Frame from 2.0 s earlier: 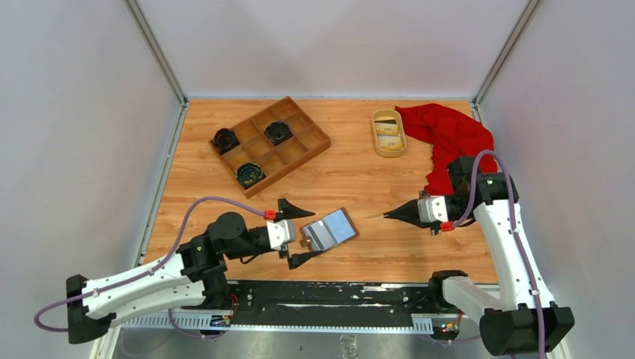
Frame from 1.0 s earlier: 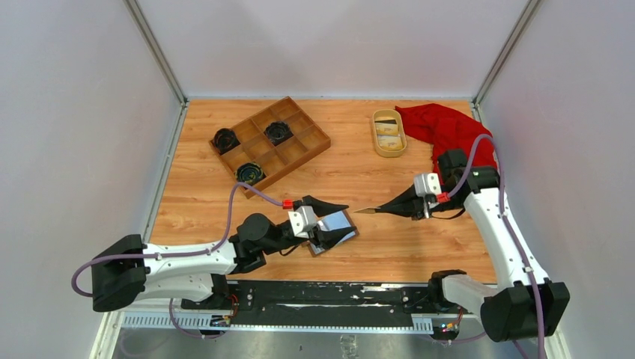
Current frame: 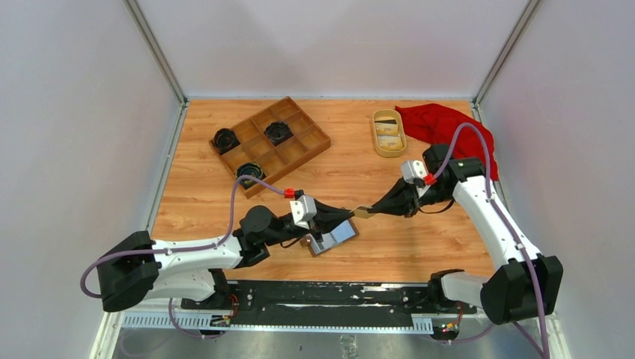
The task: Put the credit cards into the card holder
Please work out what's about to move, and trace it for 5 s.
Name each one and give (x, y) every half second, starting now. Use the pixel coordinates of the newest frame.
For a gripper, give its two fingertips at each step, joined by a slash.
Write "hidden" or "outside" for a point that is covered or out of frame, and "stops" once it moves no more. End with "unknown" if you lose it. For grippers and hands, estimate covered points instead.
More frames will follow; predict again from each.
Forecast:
gold credit card with black stripe: (363, 212) (344, 219) (326, 226) (323, 233) (322, 234) (321, 235) (323, 232) (324, 230) (326, 231) stops
robot's left gripper: (354, 213)/(354, 213) (326, 207)/(326, 207) (316, 221)/(316, 221) (316, 228)/(316, 228) (313, 229)/(313, 229) (312, 229)/(312, 229) (312, 226)/(312, 226) (315, 224)/(315, 224) stops
robot's right gripper: (368, 210)/(368, 210) (369, 219)/(364, 191) (354, 216)/(359, 201) (349, 217)/(350, 216) (349, 221)/(350, 220) stops

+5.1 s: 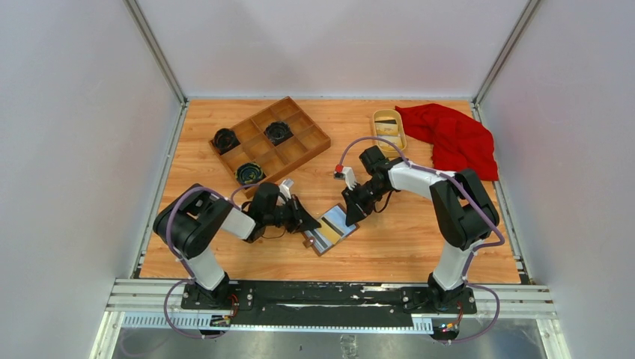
gold credit card with black stripe: (330, 231) (334, 229) hidden (334, 230) (334, 231) (335, 230) (337, 225) (338, 220) (339, 216) stops
robot's left gripper: (320, 225)/(320, 225) (324, 223)/(325, 222) (323, 222)/(327, 219) (323, 222)/(328, 218) (323, 222)/(328, 218) (323, 222)/(328, 218) (324, 221)/(329, 217) (323, 219)/(328, 215) (320, 217)/(325, 213) (309, 209)/(315, 208) (291, 202)/(306, 213)
robot's right gripper: (346, 225)/(347, 223) (346, 225)/(347, 223) (342, 225)/(345, 216) (328, 235)/(335, 211) (323, 237)/(333, 212) (326, 229)/(337, 206) (333, 222)/(343, 201) (336, 219)/(349, 197) (339, 220)/(351, 197) (347, 216)/(355, 192) (341, 202)/(346, 180)

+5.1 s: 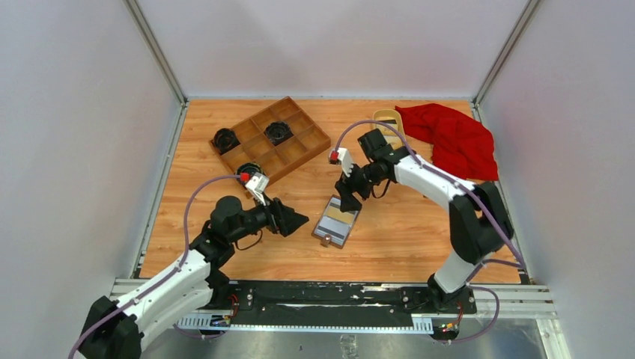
robot's left gripper: (295, 211)/(308, 218) (316, 236)/(331, 243) (323, 230)/(337, 237) (323, 233)/(334, 239) (324, 231)/(327, 232) (321, 211)/(324, 213) (344, 209)/(346, 211) (343, 197)/(357, 208) (307, 200)/(319, 209) (315, 228)/(327, 232) (322, 223)/(338, 226)
robot's right gripper: (341, 210)/(348, 194) (348, 214)/(357, 204) (349, 212)/(357, 204) (348, 211)/(357, 204) (347, 212)/(354, 207) (342, 222)/(347, 221) (352, 207)/(356, 208) (358, 202)/(363, 202) (347, 213)/(351, 208) (350, 221)/(351, 220) (345, 228)/(346, 227)

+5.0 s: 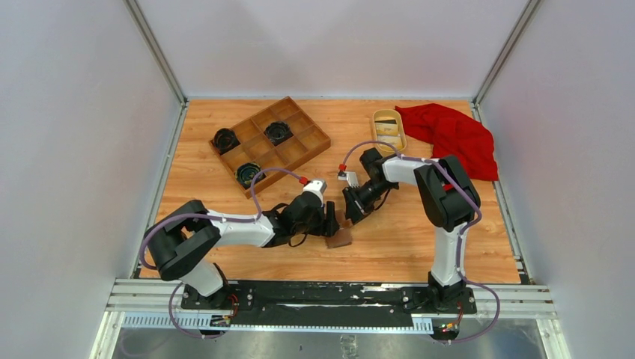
brown leather card holder: (338, 230) (341, 229) (337, 229) (327, 225) (325, 215) (317, 211) (319, 212) (322, 212) (324, 213) (329, 217) (335, 223)
robot's left gripper: (322, 223)/(339, 226) (327, 224)/(343, 224) (334, 227)/(336, 226) (327, 223)/(328, 224) (323, 215)/(324, 217) (318, 212)/(318, 213) (320, 212)/(321, 213) (321, 214)/(321, 215) (323, 214)/(324, 215) (327, 218)/(328, 219) (333, 221)/(336, 231)
robot's right gripper: (345, 228)/(346, 227) (343, 228)/(345, 228) (340, 226)/(342, 227) (351, 207)/(355, 208) (355, 197)/(357, 192) (341, 212)/(342, 207) (338, 207)/(340, 202) (335, 210)/(337, 205) (334, 209)/(336, 207) (338, 207)/(338, 207) (340, 212)/(340, 212)

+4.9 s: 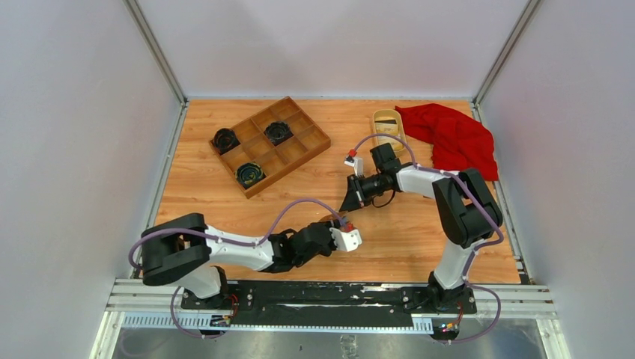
brown leather card holder: (335, 222) (334, 227) (339, 231) (340, 232) (342, 234) (331, 238) (320, 244) (315, 248) (311, 252) stops
robot's left gripper: (332, 220)/(335, 228) (341, 223)/(348, 246) (327, 207)/(338, 221) (340, 229)/(343, 231) (342, 231)/(345, 233) (321, 227)/(330, 235) (299, 231)/(317, 238) (286, 231)/(301, 234) (290, 228)/(304, 233) (291, 232)/(304, 236) (293, 241)/(301, 242)
robot's right gripper: (340, 211)/(340, 211) (342, 212)/(344, 209) (354, 205)/(355, 197) (354, 212)/(355, 207) (348, 217)/(350, 211) (342, 225)/(343, 223) (336, 232)/(336, 231) (325, 246)/(325, 244) (337, 255)/(331, 239) (327, 259)/(319, 244) (319, 253)/(316, 244)

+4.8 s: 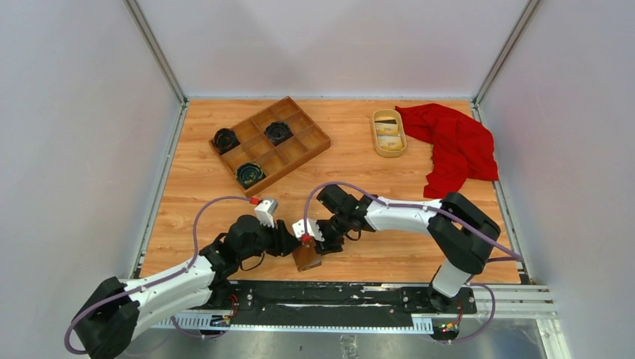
brown leather card holder: (307, 254) (307, 252) (311, 247) (316, 242) (321, 236) (324, 237) (324, 237) (324, 236) (327, 229) (329, 220) (327, 220)
robot's left gripper: (293, 240)/(301, 242) (294, 241)/(301, 242) (295, 240)/(302, 242) (301, 237)/(309, 239) (310, 232)/(316, 233) (311, 231)/(316, 232) (303, 227)/(314, 229) (293, 239)/(305, 241) (307, 238)/(318, 241) (319, 234)/(329, 237) (292, 205)/(312, 220)
robot's right gripper: (320, 255)/(315, 242) (318, 248)/(318, 247) (321, 239)/(321, 238) (326, 238)/(326, 237) (333, 234)/(332, 222) (339, 229)/(341, 221) (342, 233)/(347, 229) (341, 239)/(347, 238) (343, 230)/(343, 230) (341, 207)/(343, 204) (352, 177)/(357, 164)

